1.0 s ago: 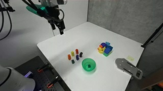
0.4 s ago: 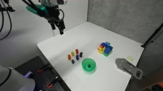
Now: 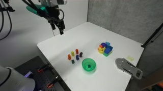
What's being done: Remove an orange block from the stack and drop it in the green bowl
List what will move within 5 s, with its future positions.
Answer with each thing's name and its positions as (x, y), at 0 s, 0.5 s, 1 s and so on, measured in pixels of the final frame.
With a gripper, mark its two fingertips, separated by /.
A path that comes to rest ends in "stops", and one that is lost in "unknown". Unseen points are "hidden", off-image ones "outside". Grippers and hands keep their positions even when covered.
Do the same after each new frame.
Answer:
small orange block: (69, 56) (69, 56) (69, 56) (69, 56) (69, 56) (69, 56) (69, 56) (69, 56) (69, 54) (76, 55) (83, 56)
gripper: (62, 35)/(55, 30) (63, 35)/(56, 31) (66, 38)/(59, 33) (67, 46)/(61, 41) (67, 54)/(62, 49) (68, 58)/(64, 53) (69, 58)/(65, 53) (69, 57)/(67, 55) (69, 56)/(68, 54) (75, 54)/(74, 53) (85, 59)/(84, 57)

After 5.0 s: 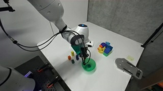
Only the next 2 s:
small orange block: (83, 56) (88, 63) (89, 66) (89, 67) (89, 67)
gripper: (85, 59)/(84, 57) (88, 66)/(87, 64) (90, 68)/(87, 64) (88, 62)/(84, 56) (80, 55)/(76, 50)

